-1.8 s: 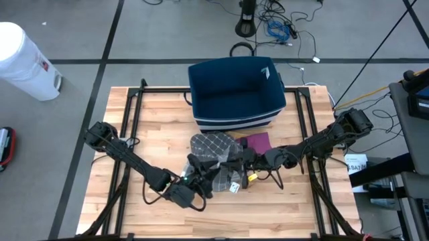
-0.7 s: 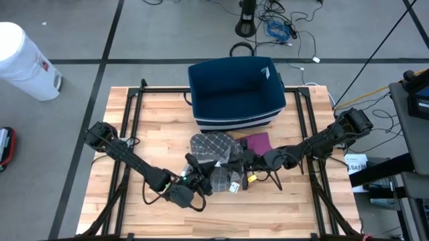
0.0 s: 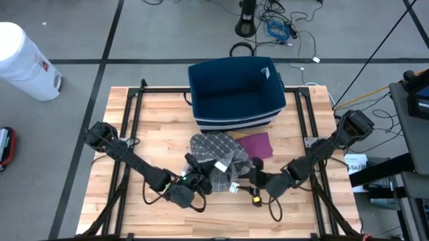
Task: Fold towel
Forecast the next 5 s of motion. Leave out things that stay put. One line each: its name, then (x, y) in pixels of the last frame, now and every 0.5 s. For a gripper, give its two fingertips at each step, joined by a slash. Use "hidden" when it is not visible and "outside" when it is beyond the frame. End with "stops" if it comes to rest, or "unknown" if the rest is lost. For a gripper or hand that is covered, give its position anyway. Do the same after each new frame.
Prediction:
robot's left gripper: (217, 159)/(217, 160) (220, 159)/(220, 159) (221, 160)/(221, 160) (221, 162)/(221, 162) (221, 162)/(221, 162) (221, 163)/(221, 163) (220, 165)/(220, 165) (220, 167)/(220, 167) (220, 168)/(220, 168) (221, 169)/(221, 169) (218, 167)/(218, 167)
robot's right gripper: (236, 186)/(237, 178) (234, 186)/(236, 179) (229, 174)/(233, 168) (238, 167)/(242, 161) (236, 172)/(241, 166) (237, 163)/(242, 158) (247, 166)/(248, 164) (244, 171)/(246, 168) (241, 173)/(242, 171) (238, 171)/(240, 168) (240, 177)/(240, 177)

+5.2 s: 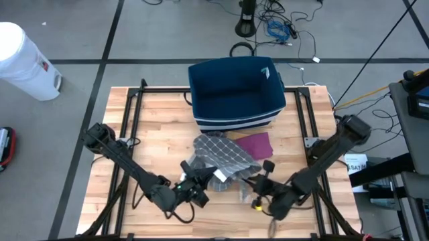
gray checkered towel: (223, 163) (234, 170) (243, 180) (256, 185) (267, 192) (260, 188) (251, 181) (249, 179) stops
robot's left gripper: (217, 167)/(217, 167) (216, 176)/(216, 176) (210, 193)/(210, 193) (212, 204)/(212, 204) (199, 200)/(199, 200) (181, 172)/(181, 172) (189, 137)/(189, 137) (206, 147)/(206, 147) (208, 152)/(208, 152) (207, 132)/(207, 132) (207, 134)/(207, 134)
robot's right gripper: (242, 178)/(242, 178) (276, 183)/(276, 183) (301, 176)/(301, 176) (329, 181)/(329, 181) (344, 181)/(344, 181) (359, 162)/(359, 162) (340, 155)/(340, 155) (325, 164)/(325, 164) (327, 167)/(327, 167) (325, 160)/(325, 160) (326, 155)/(326, 155)

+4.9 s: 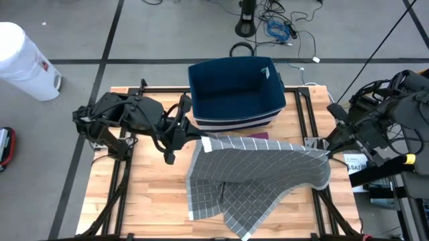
gray checkered towel: (249, 177) (246, 180) (243, 183) (243, 186) (242, 187) (241, 188) stops
navy striped fabric basket: (236, 94) (236, 94) (236, 94) (236, 94) (236, 94) (238, 92) (237, 98) (233, 110) stops
robot's left gripper: (208, 133)/(208, 133) (206, 139)/(206, 139) (207, 138)/(207, 138) (214, 147)/(214, 147) (217, 148)/(216, 148) (215, 149)/(215, 149) (209, 152)/(208, 152) (212, 150)/(211, 152) (214, 149)/(210, 154) (211, 156)/(204, 164) (203, 191)/(196, 198)
robot's right gripper: (326, 155)/(326, 155) (322, 158)/(322, 158) (315, 165)/(315, 165) (309, 172)/(309, 172) (301, 173)/(301, 173) (288, 177)/(288, 177) (281, 179)/(281, 179) (282, 176)/(281, 174) (283, 176)/(279, 168) (285, 181)/(279, 169) (276, 196)/(270, 185)

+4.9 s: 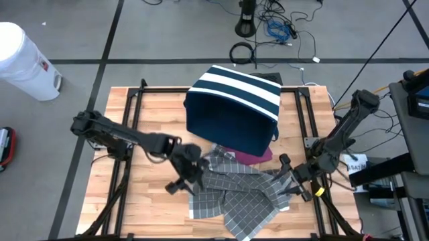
robot's left gripper: (204, 186)/(196, 193) (206, 203)/(199, 211) (205, 206)/(199, 213) (205, 205)/(199, 212) (194, 203)/(189, 210) (188, 205)/(183, 212) (186, 207)/(181, 214) (192, 206)/(187, 214) (208, 186)/(204, 194) (219, 171)/(216, 179) (222, 171)/(219, 179)
robot's right gripper: (278, 193)/(272, 182) (267, 212)/(260, 201) (252, 229)/(247, 218) (245, 233)/(240, 223) (256, 232)/(251, 222) (274, 232)/(270, 222) (277, 226)/(274, 217) (274, 238)/(269, 229) (272, 216)/(270, 207) (260, 193)/(261, 185) (256, 179)/(256, 171)

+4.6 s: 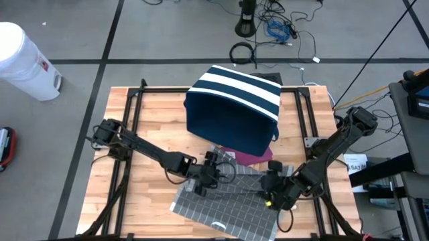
robot's left gripper: (220, 171)/(217, 180) (222, 171)/(219, 179) (224, 170)/(221, 179) (230, 171)/(228, 180) (232, 160)/(232, 169) (228, 151)/(229, 160) (229, 154)/(230, 162) (223, 153)/(224, 159) (220, 153)/(221, 158) (216, 154)/(217, 158) (214, 151)/(214, 151)
robot's right gripper: (259, 191)/(259, 183) (255, 177)/(255, 169) (253, 171)/(254, 167) (245, 171)/(245, 171) (239, 167)/(239, 167) (238, 166)/(238, 166) (238, 168)/(238, 168) (238, 167)/(238, 167) (240, 167)/(240, 167) stops

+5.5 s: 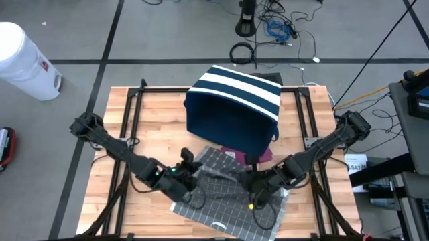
robot's left gripper: (203, 162)/(203, 162) (192, 176)/(192, 176) stops
robot's right gripper: (239, 181)/(239, 181) (241, 205)/(241, 205) (255, 208)/(253, 202) (246, 201)/(245, 195) (243, 202)/(242, 196) (242, 206)/(240, 201) (244, 205)/(244, 204) (243, 204)/(240, 198) (244, 210)/(244, 209) (246, 209)/(246, 208) (249, 209)/(249, 209)

